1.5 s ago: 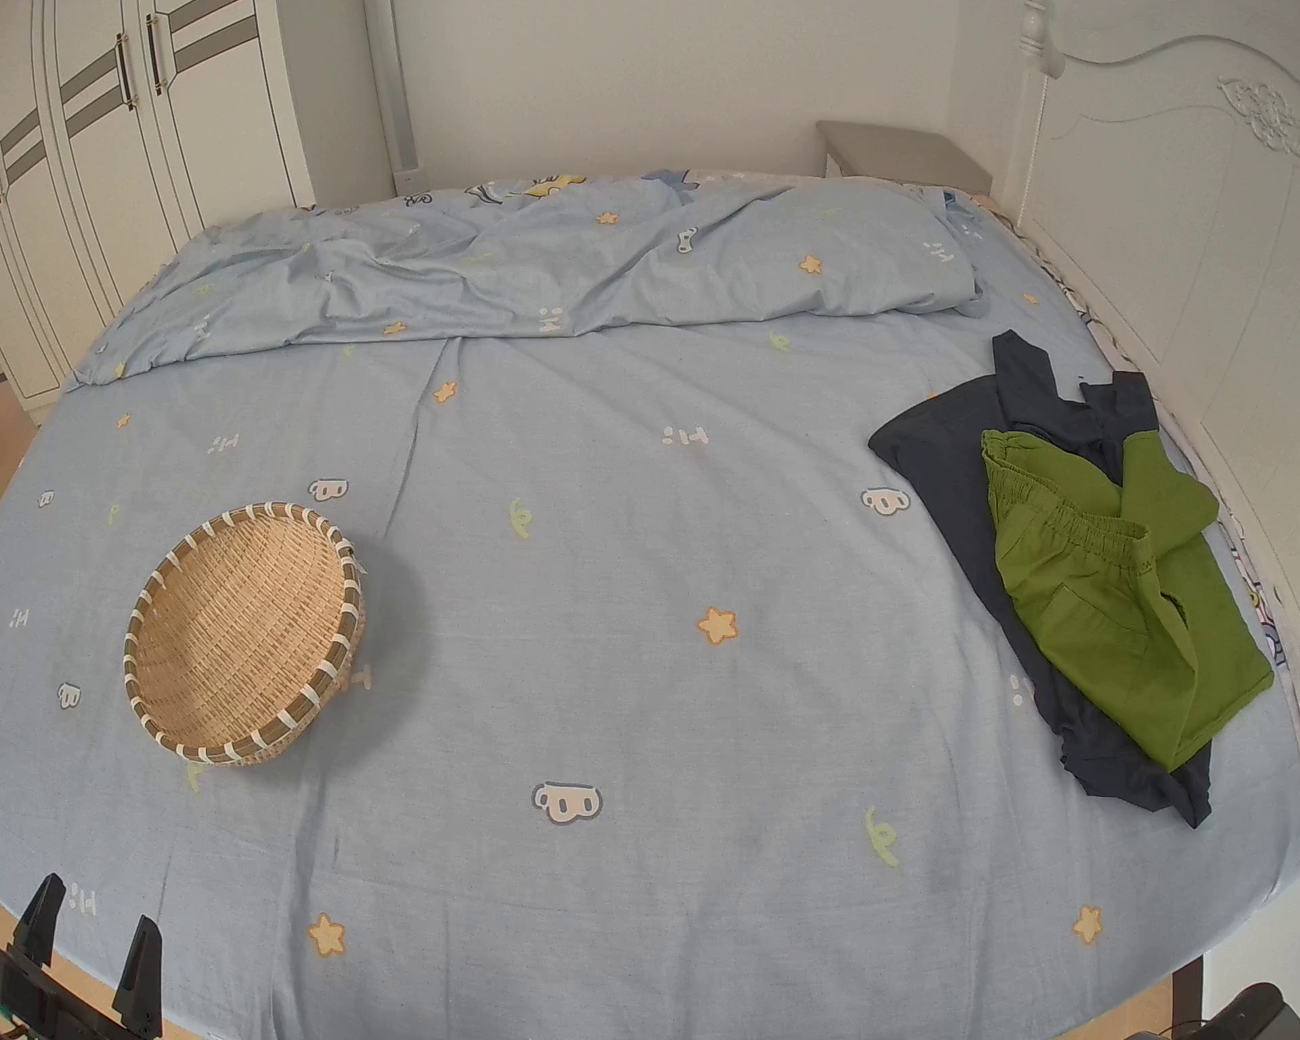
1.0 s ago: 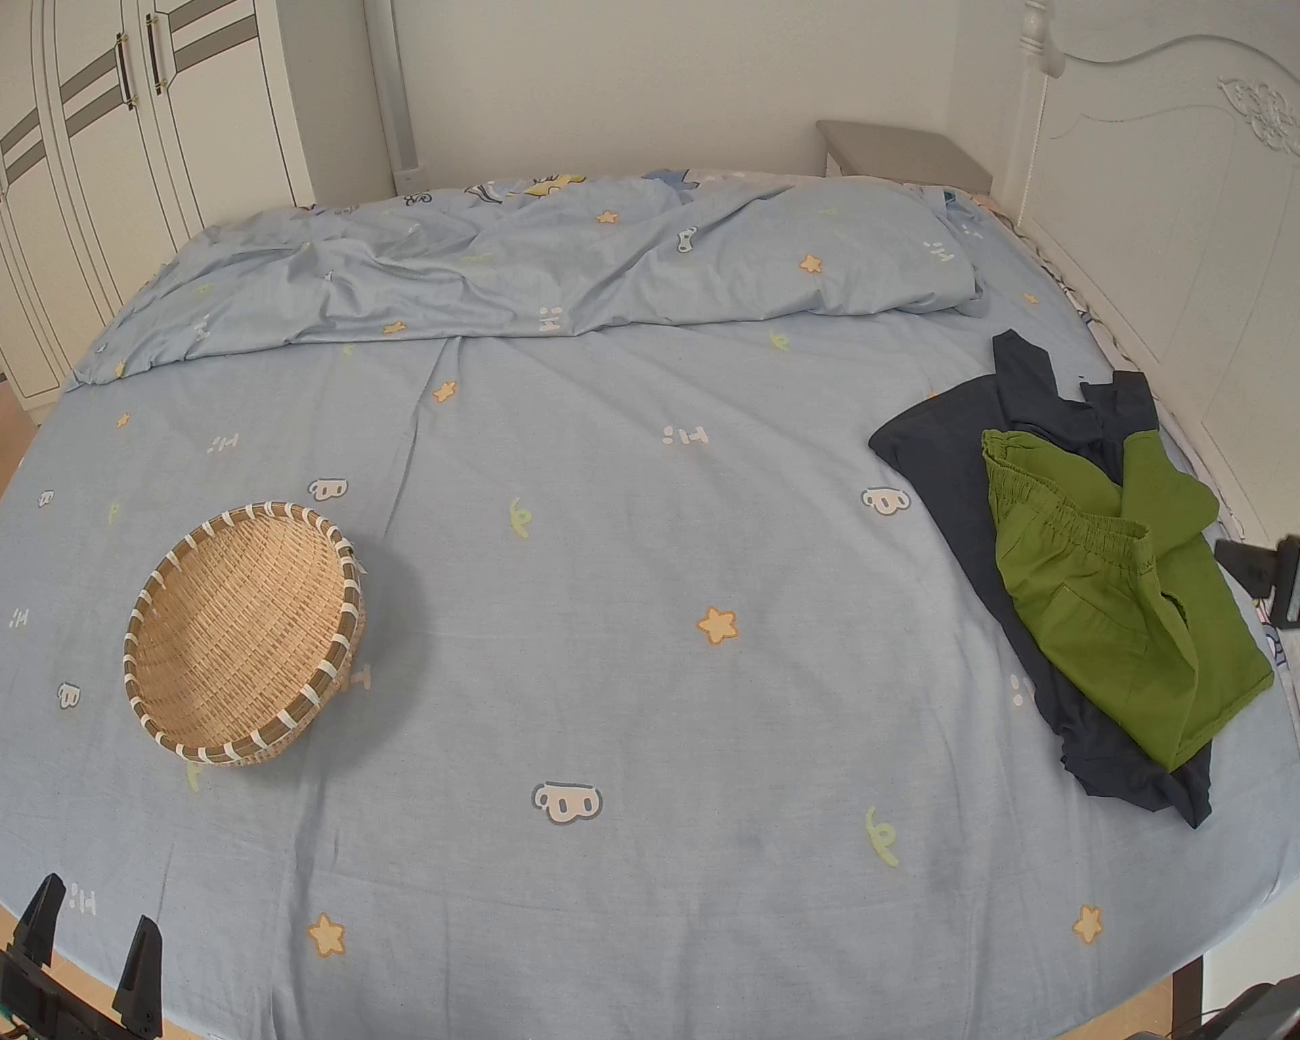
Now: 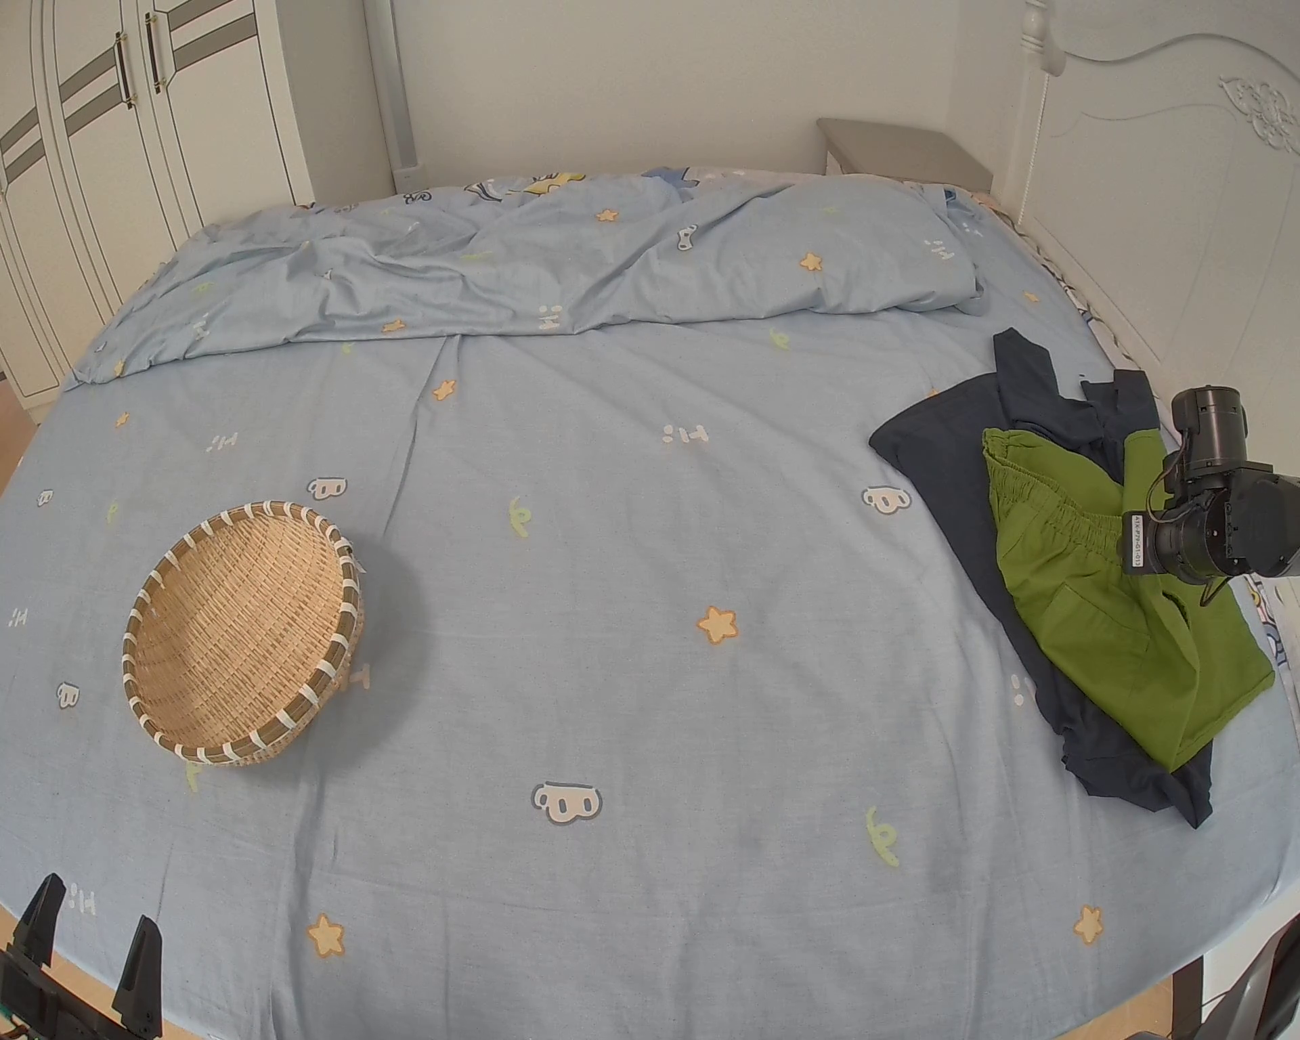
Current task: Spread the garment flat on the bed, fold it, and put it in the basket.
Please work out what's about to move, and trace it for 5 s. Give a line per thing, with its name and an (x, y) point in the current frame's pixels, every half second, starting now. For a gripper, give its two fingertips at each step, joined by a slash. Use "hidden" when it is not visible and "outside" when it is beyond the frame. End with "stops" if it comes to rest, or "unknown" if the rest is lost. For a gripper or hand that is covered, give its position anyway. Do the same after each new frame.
green drawstring shorts: (1117, 585) (1116, 583) (1115, 581) (1020, 575) (853, 674) (788, 727) stops
robot's left gripper: (54, 871)/(142, 915) (54, 871)/(142, 915) (54, 871)/(142, 915) (54, 871)/(142, 915) (54, 871)/(142, 915) (54, 871)/(142, 915) (54, 871)/(142, 915) (54, 871)/(142, 915) (19, 843)/(98, 891) (91, 796)/(79, 855) (311, 777)/(352, 761)
robot's right gripper: (1116, 550)/(1167, 547) (1131, 554)/(1140, 553) (1085, 529)/(1096, 529) (890, 465)/(906, 466) (530, 538)/(552, 536) (411, 686)/(581, 649) (692, 640)/(838, 621) (994, 740)/(1082, 740) (1057, 909)/(1119, 905) (1070, 908)/(1123, 906) (1072, 913)/(1123, 908)

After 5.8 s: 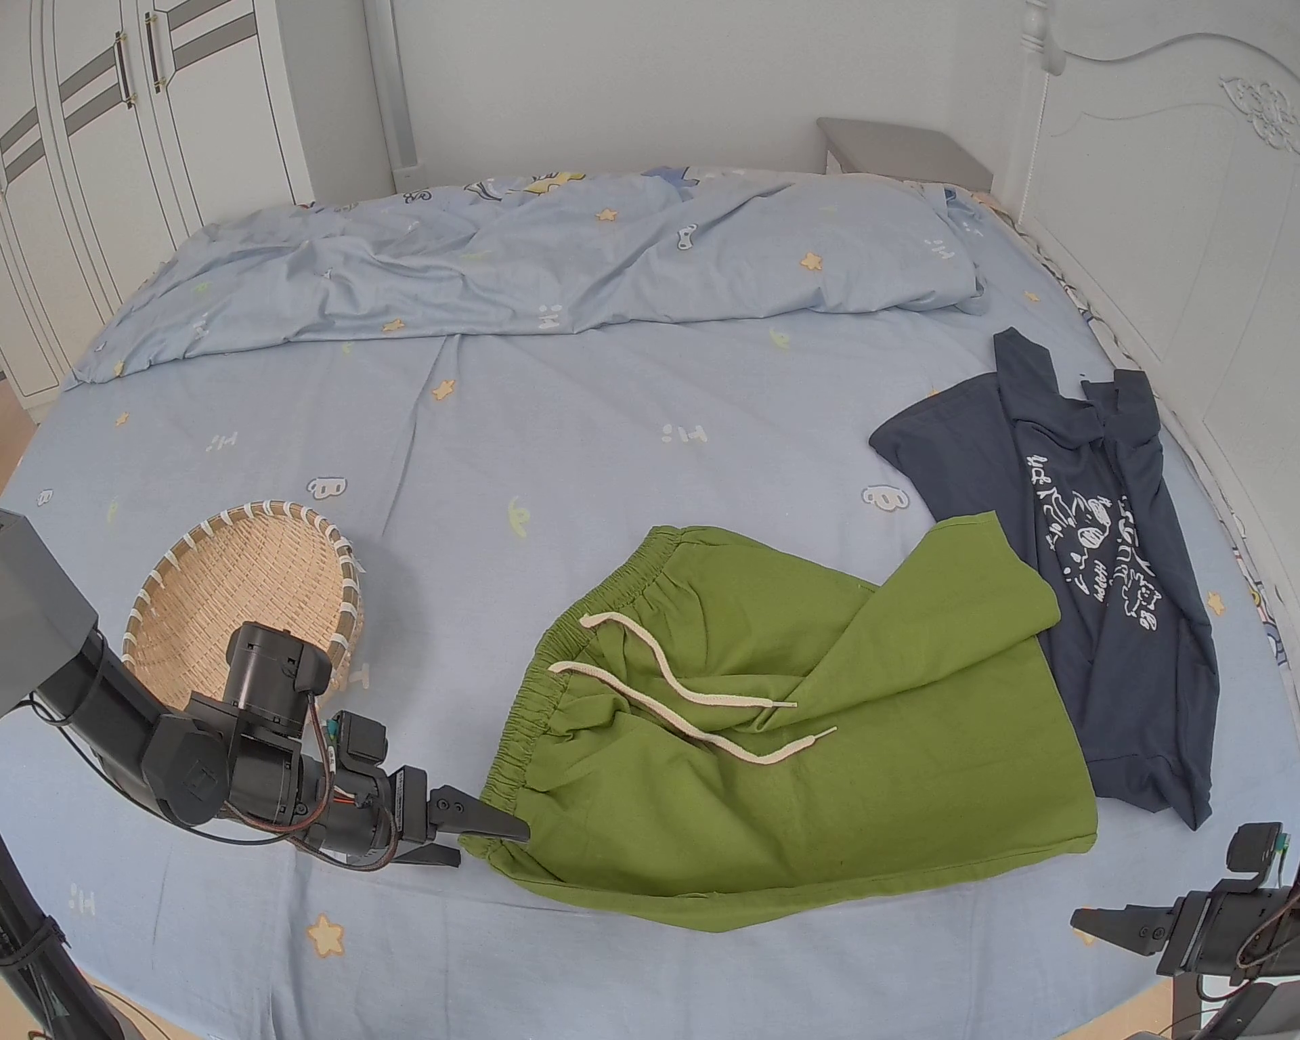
green drawstring shorts: (788, 727) (786, 728) (778, 732) (755, 743) (751, 743) (747, 741) (747, 741) (747, 741) (742, 749) (725, 786) (706, 814)
robot's left gripper: (455, 849)/(519, 824) (485, 833)/(525, 816) (479, 841)/(486, 837) (422, 845)/(429, 842) (416, 829)/(422, 825) (409, 817)/(415, 814) (408, 814)/(414, 811) (407, 812)/(413, 810) (400, 808)/(406, 805) (368, 882)/(374, 880) (310, 939)/(316, 937)
robot's right gripper: (1068, 920)/(1118, 914) (1068, 920)/(1118, 914) (1058, 932)/(1107, 926) (1014, 925)/(1066, 930) (1017, 857)/(1058, 859) (1017, 832)/(1044, 836) (1000, 844)/(1026, 845) (992, 855)/(1018, 856) (1010, 866)/(1011, 866) (992, 914)/(994, 914) (981, 953)/(984, 952)

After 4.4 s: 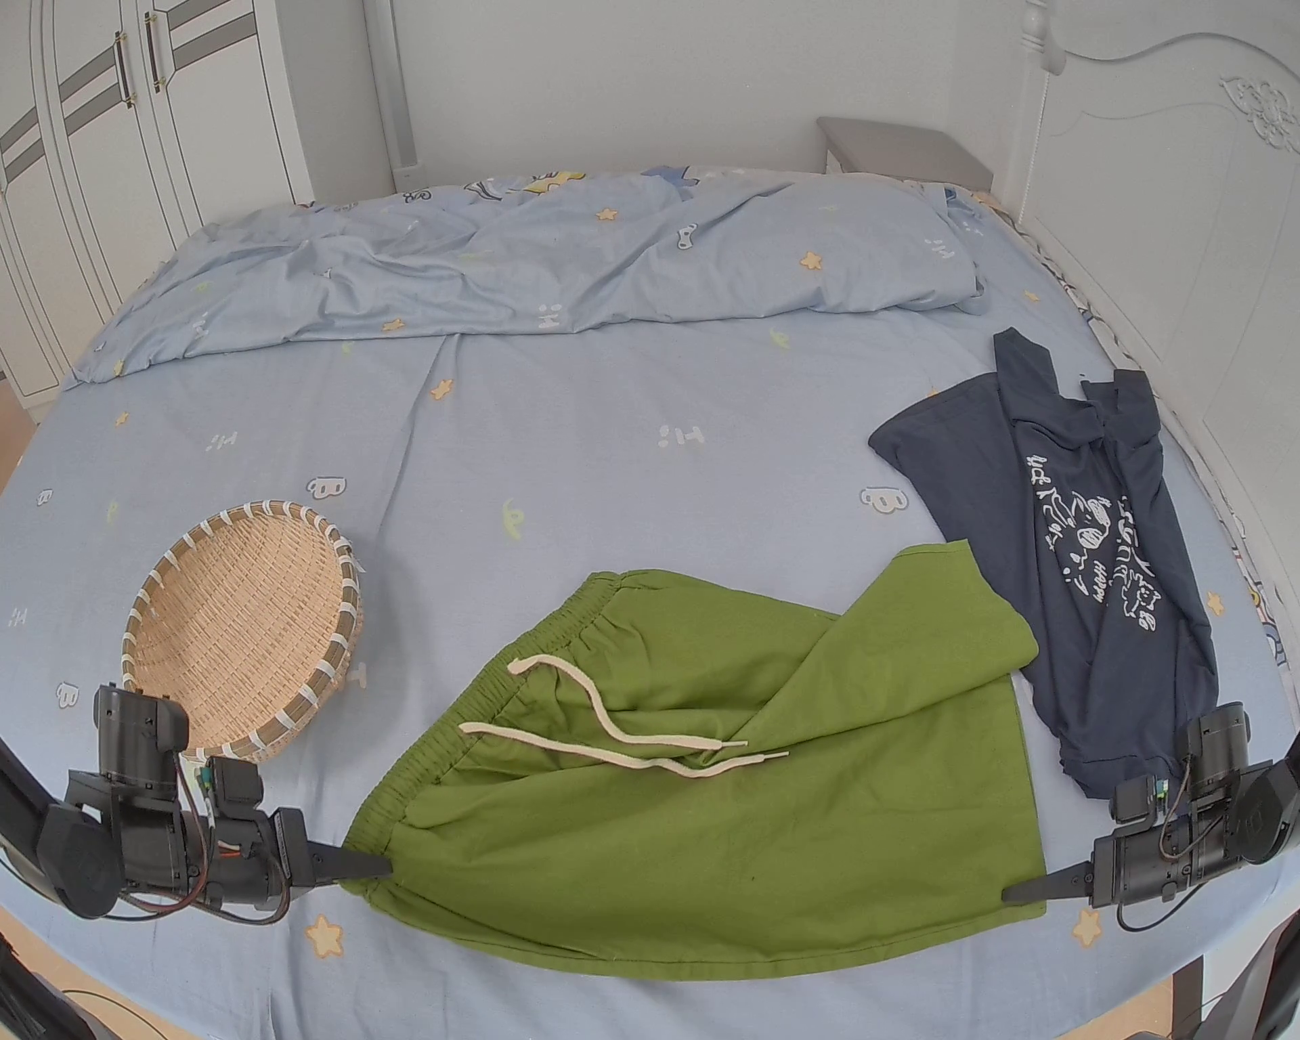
green drawstring shorts: (729, 780) (710, 808) (690, 836) (678, 853) stops
robot's left gripper: (376, 859)/(382, 856) (316, 934)/(322, 932) (330, 1002)/(337, 1002) (335, 1015)/(342, 1016) (313, 1014)/(374, 1022) (304, 1003)/(367, 1011) (271, 905)/(327, 900) (327, 604)/(384, 548) (450, 602)/(534, 548) (478, 689)/(563, 653) (515, 708)/(544, 698)
robot's right gripper: (999, 896)/(1001, 896) (978, 949)/(981, 948) (984, 967)/(988, 965) (983, 972)/(987, 970) (968, 979)/(999, 964) (971, 964)/(1009, 948) (981, 928)/(1019, 907) (1015, 740)/(1051, 734) (1008, 616)/(1047, 612) (992, 620)/(1032, 614) (986, 626)/(1026, 620)

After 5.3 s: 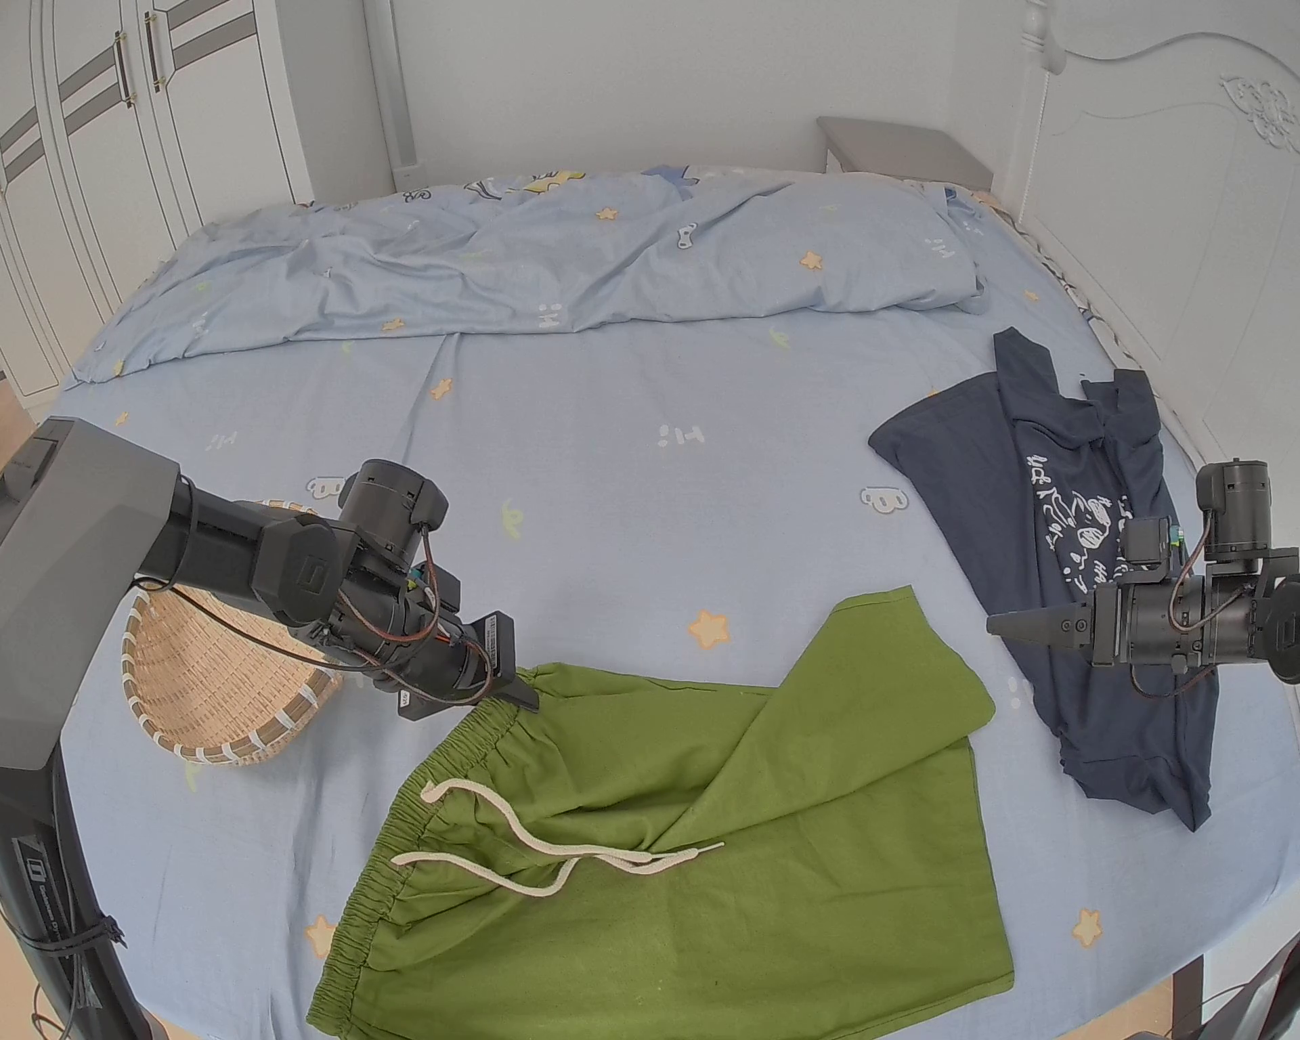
green drawstring shorts: (678, 853) (667, 839) (664, 838) (663, 834) (662, 833) (662, 833) (662, 833) (663, 818) (663, 793) (664, 769) (664, 744)
robot's left gripper: (520, 698)/(530, 695) (465, 654)/(474, 650) (475, 668)/(484, 664) (472, 650)/(482, 646) (472, 644)/(482, 640) (473, 644)/(482, 640) (472, 644)/(482, 640) (457, 621)/(466, 616) (408, 601)/(416, 596) (394, 581)/(402, 576) (385, 565)/(392, 561)
robot's right gripper: (984, 628)/(1024, 622) (980, 631)/(1020, 625) (949, 550)/(993, 550) (865, 591)/(913, 587) (854, 591)/(904, 587) (847, 590)/(898, 589) (869, 598)/(874, 598) (878, 586)/(882, 586) (918, 518)/(921, 520) (940, 490)/(942, 492) (928, 440)/(931, 441)

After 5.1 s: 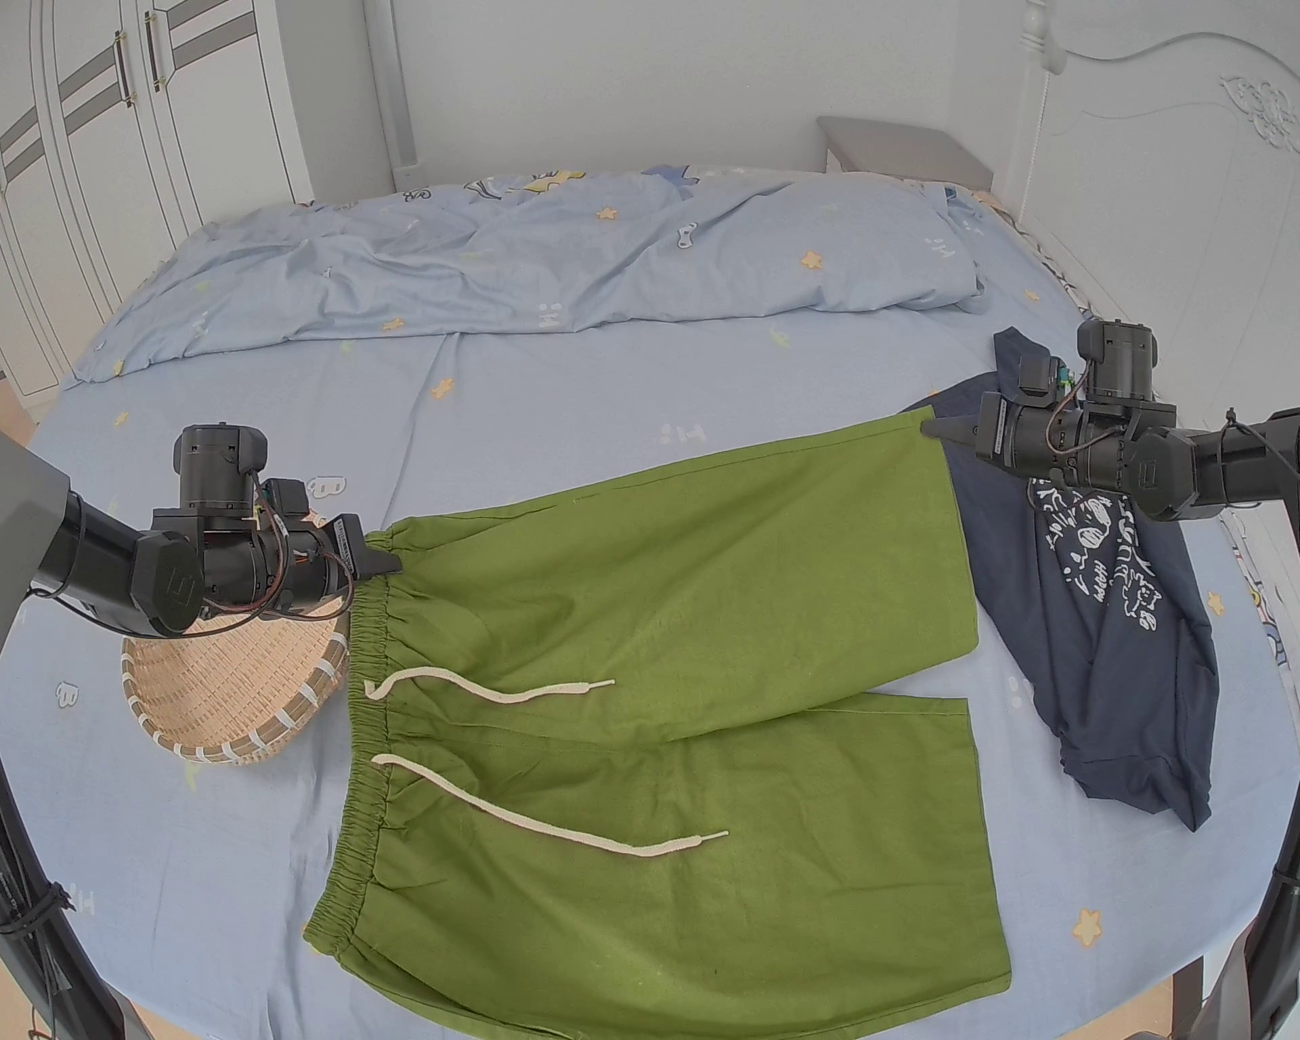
robot's left gripper: (383, 562)/(390, 558) (377, 555)/(384, 552) (373, 549)/(380, 546) (375, 533)/(382, 529) (376, 535)/(384, 531) (355, 536)/(419, 508) (364, 525)/(431, 495) (392, 737)/(464, 718) (390, 821)/(460, 818) (380, 832)/(448, 821) (373, 828)/(440, 815)
robot's right gripper: (922, 431)/(925, 432) (899, 405)/(902, 406) (893, 411)/(896, 412) (895, 416)/(899, 417) (889, 425)/(893, 426) (864, 432)/(915, 448) (893, 485)/(945, 503) (914, 596)/(966, 606) (898, 599)/(949, 603) (868, 609)/(920, 612) (872, 647)/(919, 652)

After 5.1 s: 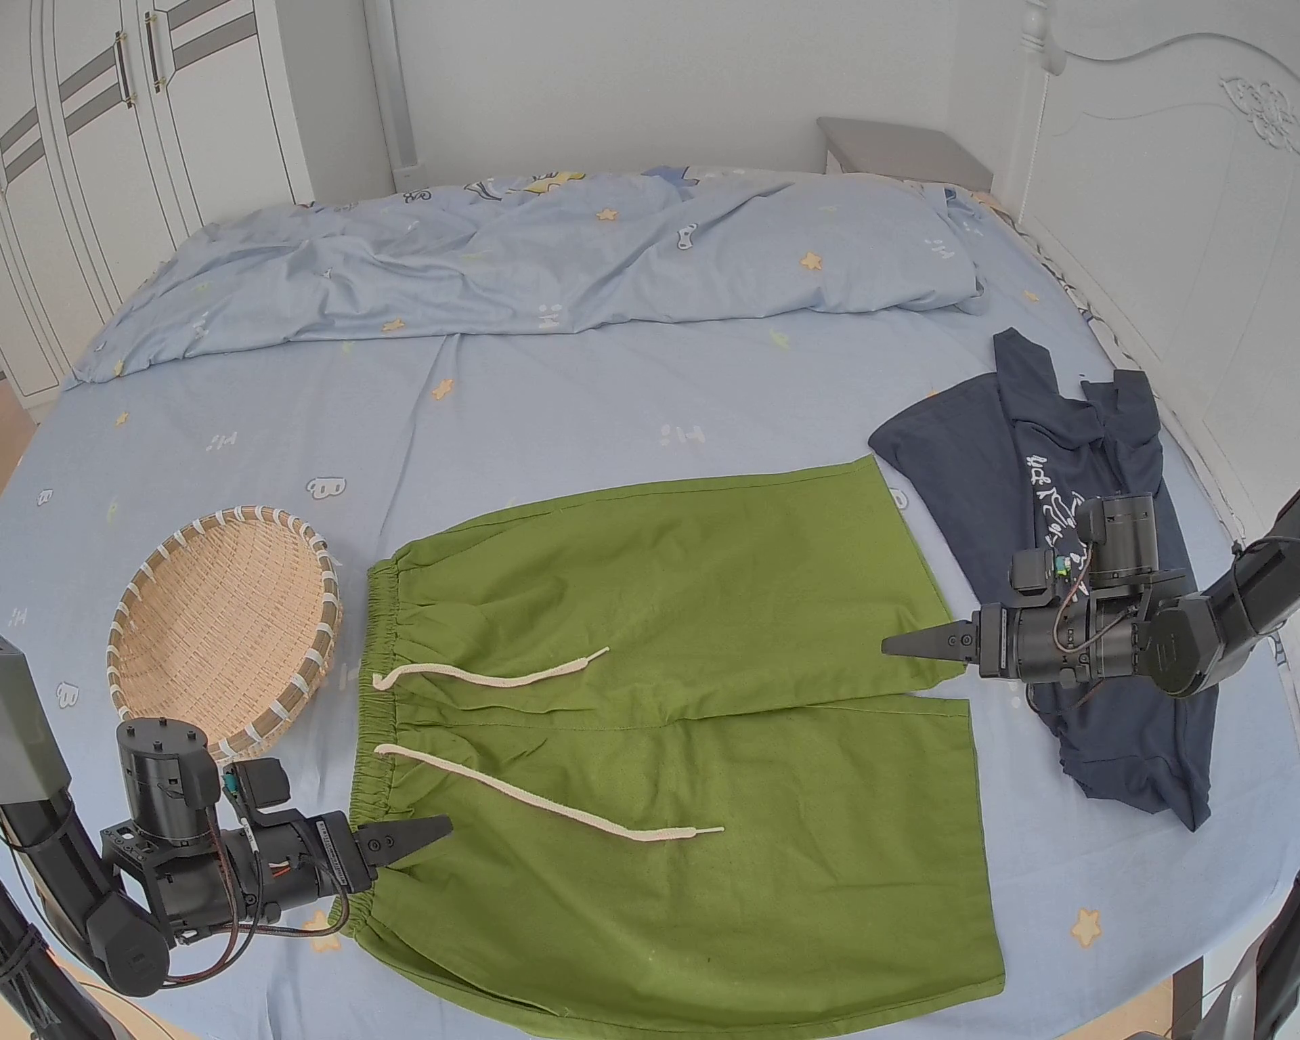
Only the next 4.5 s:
robot's left gripper: (372, 828)/(439, 815) (371, 844)/(439, 831) (333, 897)/(401, 878) (324, 929)/(392, 908) (343, 911)/(410, 887) (362, 905)/(368, 903) (340, 908)/(347, 905) (331, 891)/(337, 888) (328, 880)/(334, 877) (328, 879)/(334, 876)
robot's right gripper: (879, 649)/(924, 655) (946, 660)/(989, 668) (993, 752)/(1033, 757) (996, 830)/(1036, 819) (981, 809)/(1021, 794) (981, 825)/(1021, 809) (988, 944)/(1038, 914) (973, 1006)/(1022, 965) (939, 1021)/(988, 980) (925, 1018)/(974, 976)

